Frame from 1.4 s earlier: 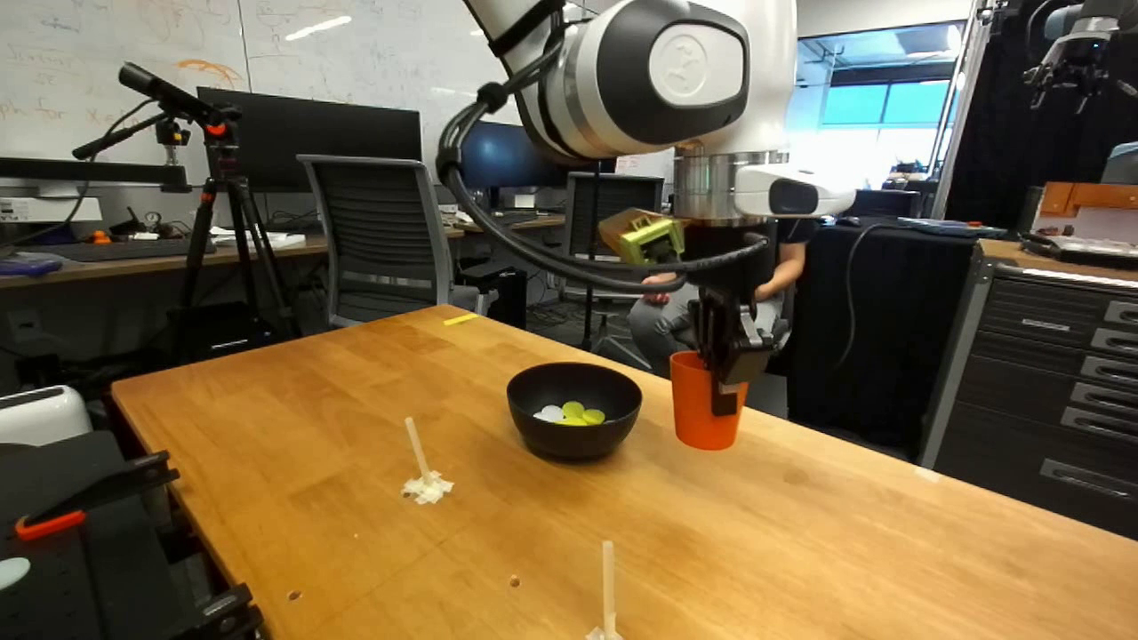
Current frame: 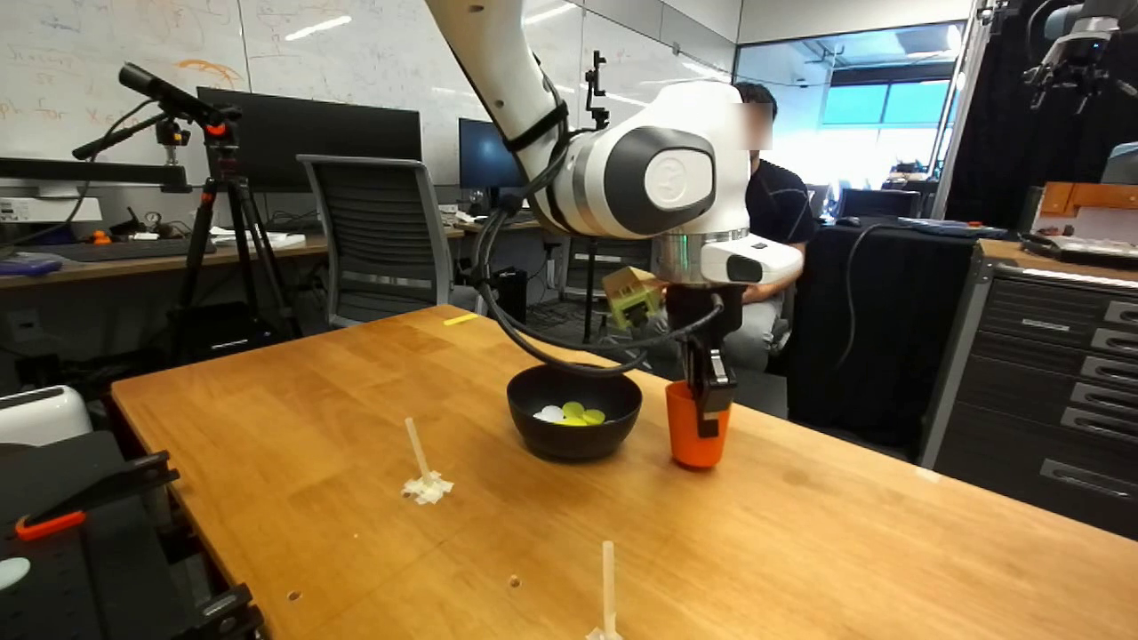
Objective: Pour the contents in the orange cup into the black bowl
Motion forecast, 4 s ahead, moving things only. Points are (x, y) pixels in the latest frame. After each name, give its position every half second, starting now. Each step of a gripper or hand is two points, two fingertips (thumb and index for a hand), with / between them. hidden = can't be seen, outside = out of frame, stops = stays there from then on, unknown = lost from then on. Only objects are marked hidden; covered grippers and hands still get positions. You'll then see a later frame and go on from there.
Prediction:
human hand on the left: outside outside (669, 284)/(663, 297) (661, 286)/(656, 298) outside outside outside outside (709, 304)/(717, 320)
human hand on the right: (740, 290)/(729, 299) (740, 290)/(729, 299) outside outside (743, 277)/(727, 297) (746, 277)/(725, 296) (736, 283)/(717, 303) (721, 291)/(706, 314) (709, 297)/(699, 322)
gripper: (708, 436)/(706, 434) (712, 443)/(710, 440) (725, 458)/(710, 431) (736, 462)/(711, 419) (724, 454)/(693, 408) (710, 422)/(675, 373) (654, 458)/(598, 421) (658, 447)/(583, 433) (657, 452)/(582, 437)

